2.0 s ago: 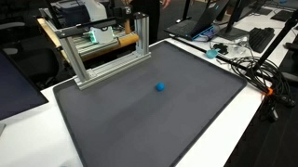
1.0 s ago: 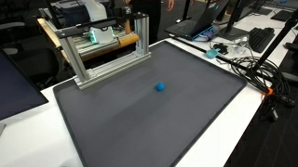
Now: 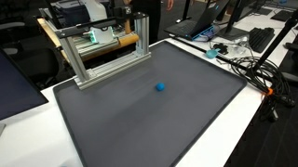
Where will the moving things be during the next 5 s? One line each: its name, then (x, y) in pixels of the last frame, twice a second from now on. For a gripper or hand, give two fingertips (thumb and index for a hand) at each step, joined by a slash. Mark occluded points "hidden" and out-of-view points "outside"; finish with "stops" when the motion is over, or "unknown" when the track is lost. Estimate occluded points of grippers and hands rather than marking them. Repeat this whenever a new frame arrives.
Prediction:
gripper: outside (123, 0)/outside (121, 10)/(136, 10) (119, 12)/(134, 12) (118, 14)/(134, 13) (121, 16)/(131, 15) (121, 16)/(131, 15) (121, 16)/(131, 15) (118, 16)/(132, 14) (122, 16)/(130, 15) (122, 16)/(130, 15)

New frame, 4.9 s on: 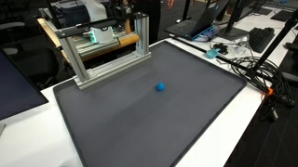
wooden roller: (128, 35) (137, 35) (151, 34) (163, 50) (166, 62) (162, 67) (162, 75) (162, 76) (164, 78) stops
hand on the left: (129, 2)/(126, 5) (131, 2)/(128, 5) (134, 3)/(131, 6) (138, 2)/(133, 6) (136, 1)/(133, 5) outside (136, 1)/(132, 3) stops
gripper: (122, 16)/(130, 15) (125, 12)/(134, 11) (140, 5)/(149, 4) (159, 25)/(167, 24) (163, 41)/(170, 39) (160, 47)/(167, 45) (158, 57)/(166, 54) (159, 58)/(167, 56) (162, 60)/(169, 58) stops

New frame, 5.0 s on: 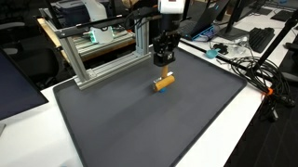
wooden roller: (164, 78) (165, 79) (164, 79) (165, 80) (164, 80) (164, 79) (164, 79) (163, 79) (162, 80) (162, 80) (157, 80)
hand on the left: (137, 1)/(133, 4) (135, 2)/(130, 5) (135, 2)/(130, 6) (135, 2)/(129, 6) (134, 2)/(129, 6) (133, 3)/(128, 6) (132, 3)/(127, 6) (131, 3)/(127, 7) (131, 3)/(126, 7) stops
hand on the right: outside (156, 0)/(153, 2) (154, 1)/(151, 2) (153, 1)/(150, 3) (150, 1)/(150, 4) (148, 1)/(149, 5) (146, 1)/(149, 5) (145, 1)/(148, 5) outside outside outside

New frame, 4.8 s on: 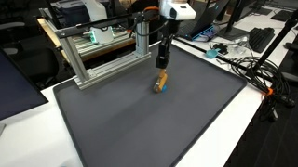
wooden roller: (161, 80) (151, 79) (141, 79) (139, 75) (146, 65) (155, 60) (156, 60) (156, 64) (161, 68) (163, 74) (163, 79)
hand on the left: (129, 3)/(126, 7) (129, 3)/(126, 7) (129, 3)/(126, 6) (130, 2)/(127, 5) outside (141, 0)/(138, 2) outside outside (133, 1)/(130, 3) stops
hand on the right: outside outside outside (170, 5)/(169, 9) (177, 5)/(176, 9) (180, 5)/(179, 9) (176, 6)/(176, 10) outside outside outside outside
gripper: (162, 63)/(164, 59) (160, 62)/(161, 58) (147, 63)/(148, 59) (136, 61)/(141, 57) (143, 48)/(150, 44) (152, 41)/(162, 40) (152, 42)/(162, 41) (151, 46)/(161, 45) (156, 50)/(167, 50) (160, 57)/(170, 58) (159, 63)/(169, 65)

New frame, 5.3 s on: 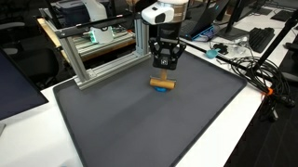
wooden roller: (163, 80) (164, 80) (164, 80) (164, 80) (164, 80) (164, 81) (164, 81) (164, 81) (163, 82) (163, 83) (158, 93)
hand on the right: outside (146, 1)/(148, 4) (142, 3)/(146, 7) (139, 3)/(143, 7) (139, 3)/(143, 7) (140, 3)/(144, 7) (139, 4)/(143, 8) (138, 5)/(141, 9) (137, 5)/(140, 10) (137, 6)/(140, 10) outside
gripper: (159, 63)/(169, 65) (160, 64)/(170, 66) (161, 65)/(171, 66) (160, 65)/(170, 67) (160, 66)/(170, 67) (159, 66)/(169, 68) (160, 66)/(170, 68) (160, 66)/(170, 69) (160, 67)/(170, 69) (159, 67)/(169, 70) (155, 76)/(165, 78)

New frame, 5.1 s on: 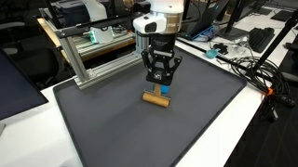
wooden roller: (156, 96) (156, 96) (157, 83) (167, 68) (170, 67) (167, 73) (166, 78) (165, 81) (164, 83) stops
hand on the right: outside outside (172, 5)/(171, 9) outside outside outside outside outside (146, 0)/(149, 2) stops
gripper: (153, 77)/(164, 80) (152, 78)/(163, 80) (149, 64)/(162, 64) (163, 41)/(174, 38) (168, 47)/(175, 44) (165, 51)/(171, 48) (168, 59)/(171, 55) (165, 63)/(166, 58) (164, 66)/(165, 61) stops

